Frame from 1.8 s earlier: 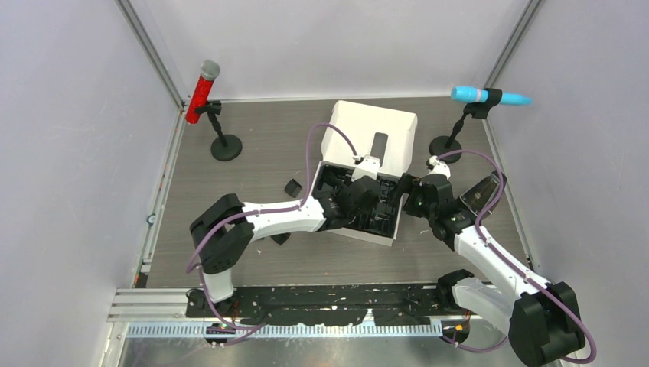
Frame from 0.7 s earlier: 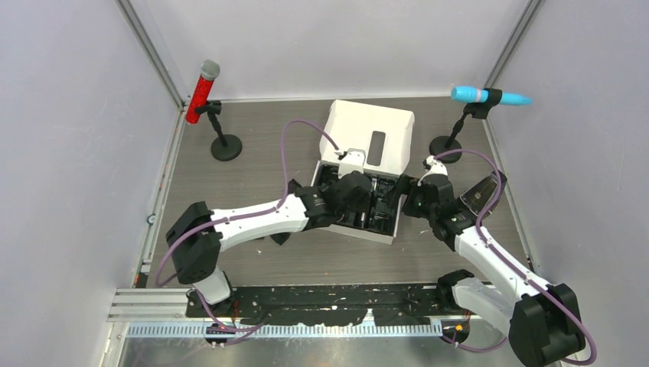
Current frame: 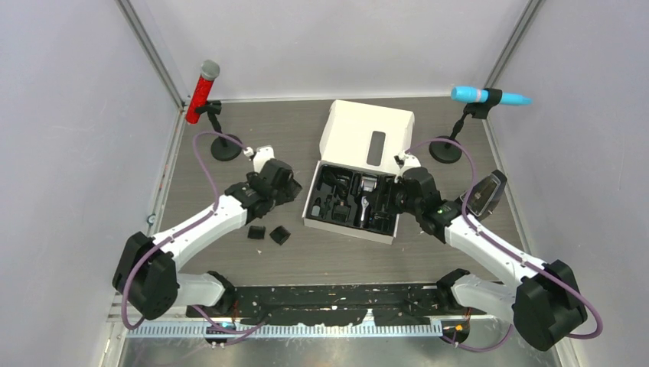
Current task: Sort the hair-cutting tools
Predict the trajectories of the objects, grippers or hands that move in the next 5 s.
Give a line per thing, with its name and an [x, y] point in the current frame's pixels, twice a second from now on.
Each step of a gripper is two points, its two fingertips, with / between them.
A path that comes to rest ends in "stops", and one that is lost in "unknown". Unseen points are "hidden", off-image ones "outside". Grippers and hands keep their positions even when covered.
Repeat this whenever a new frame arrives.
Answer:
black comb guard: [293, 188] [293, 188] [294, 188] [291, 187] [298, 179] [317, 185] [327, 190] stops
robot's left gripper: [269, 195]/[287, 191] [275, 189]/[287, 186] [283, 192]/[289, 190] [283, 189]/[284, 189] [288, 178]/[290, 178] [309, 178]/[310, 179] [321, 186]/[322, 187] stops
robot's right gripper: [368, 199]/[382, 199] [369, 199]/[385, 199] [369, 199]/[389, 199] [369, 197]/[390, 196] [349, 199]/[367, 186] [336, 209]/[346, 187] [329, 211]/[336, 187] [327, 219]/[331, 194] [332, 206]/[338, 186] [329, 204]/[334, 190] [328, 196]/[332, 188]

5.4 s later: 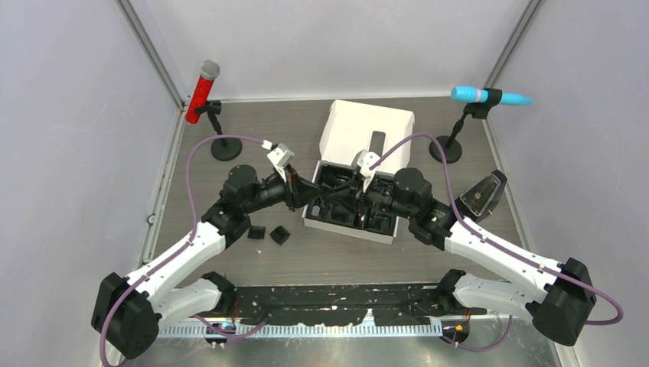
black comb guard: [329, 192] [346, 186] hidden hidden hidden hidden hidden hidden hidden hidden hidden
robot's left gripper: [321, 187]/[323, 189] [298, 182]/[308, 185] [268, 192]/[288, 190] [263, 195]/[283, 193] [263, 194]/[283, 192] [263, 195]/[283, 192] [266, 196]/[286, 193] [271, 198]/[291, 196] [282, 199]/[299, 198] [287, 205]/[304, 204] [288, 207]/[304, 205]
robot's right gripper: [330, 194]/[333, 189] [359, 187]/[364, 183] [380, 186]/[384, 181] [380, 189]/[382, 184] [384, 190]/[385, 186] [383, 196]/[386, 187] [377, 189]/[384, 180] [381, 182]/[392, 176] [378, 190]/[390, 185] [379, 192]/[391, 188] [377, 192]/[395, 187]

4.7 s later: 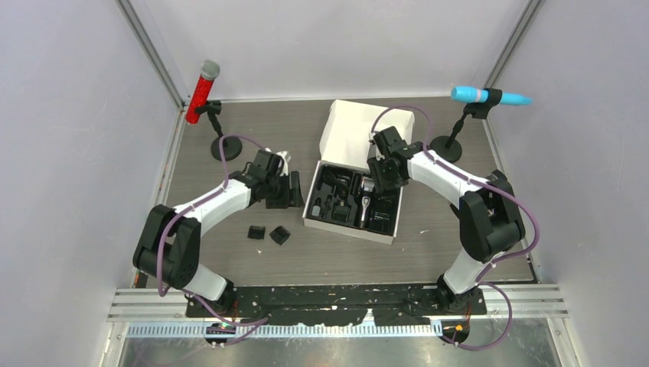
robot's right gripper: [379, 191]/[393, 187] [377, 192]/[395, 187] [380, 190]/[392, 187] [390, 187]/[400, 186] [392, 180]/[402, 180] [389, 180]/[398, 181] [388, 180]/[397, 181] [389, 183]/[399, 184] [384, 184]/[401, 184] [390, 177]/[404, 178] [388, 186]/[396, 186]

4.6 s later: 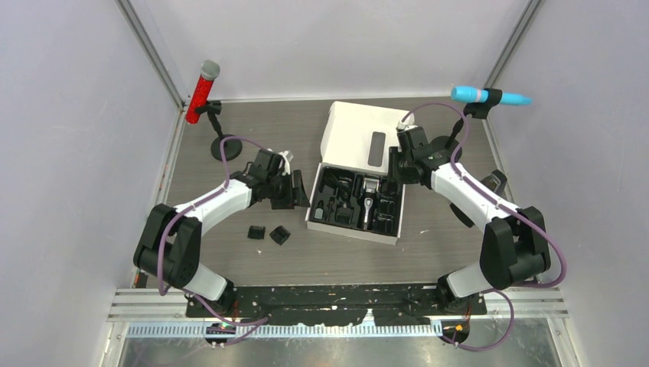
white clipper kit box with open lid: [361, 172] [361, 172] [361, 172] [361, 172] [361, 172] [357, 173] [350, 174] [343, 176] stops
black comb guard: [389, 188] [389, 188] [389, 188] [389, 188] [389, 187] [386, 187] [379, 187] [372, 187] stops
robot's left gripper: [294, 207]/[309, 204] [295, 207]/[310, 205] [295, 207]/[310, 205] [295, 205]/[310, 203] [298, 203]/[313, 200] [307, 215]/[321, 212] [300, 225]/[313, 222] [299, 224]/[312, 221] [298, 222]/[312, 218] [288, 217]/[304, 214] [272, 234]/[283, 229]
robot's right gripper: [389, 178]/[401, 179] [387, 186]/[395, 187] [388, 187]/[395, 187] [385, 184]/[395, 184] [393, 180]/[411, 181] [385, 186]/[399, 185] [366, 186]/[386, 183] [366, 188]/[386, 184] [367, 186]/[388, 182] [366, 184]/[389, 179] [371, 170]/[396, 166]

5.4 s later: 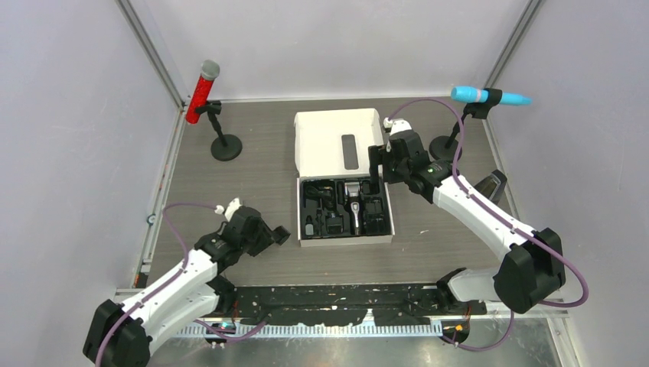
black comb guard: [280, 235] [282, 234] [283, 231] [288, 228] stops
robot's left gripper: [268, 242]/[276, 236] [274, 237]/[281, 231] [276, 233]/[276, 233] [270, 235]/[278, 227] [276, 235]/[286, 225] [278, 233]/[289, 223] [279, 233]/[290, 224] [283, 230]/[290, 224] [278, 225]/[283, 222] [270, 226]/[280, 219] [277, 226]/[293, 220]

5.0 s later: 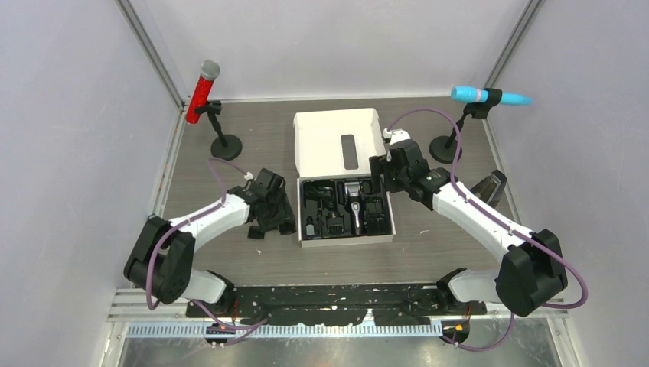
white clipper kit box with open lid: [343, 176] [343, 177] [343, 178] [343, 178] [343, 178] [327, 176] stops
black comb guard: [371, 187] [371, 187] [372, 185] [372, 185] [372, 185] [358, 186] hidden hidden hidden hidden [357, 187]
black comb guard: [287, 226] [287, 226] [287, 226] [284, 224] [284, 214] hidden hidden hidden hidden hidden [357, 204]
robot's left gripper: [277, 227]/[293, 221] [279, 229]/[296, 225] [280, 228]/[296, 226] [276, 225]/[291, 223] [276, 217]/[292, 213] [295, 204]/[310, 201] [338, 201]/[354, 201] [346, 206]/[362, 206] [349, 205]/[365, 205] [346, 205]/[369, 205] [336, 196]/[360, 194]
robot's right gripper: [373, 183]/[398, 178] [373, 183]/[398, 178] [373, 183]/[398, 178] [375, 185]/[400, 180] [370, 210]/[393, 207] [355, 206]/[377, 204] [385, 191]/[412, 194] [389, 191]/[416, 194] [388, 191]/[416, 194] [387, 192]/[414, 195] [382, 193]/[408, 193]

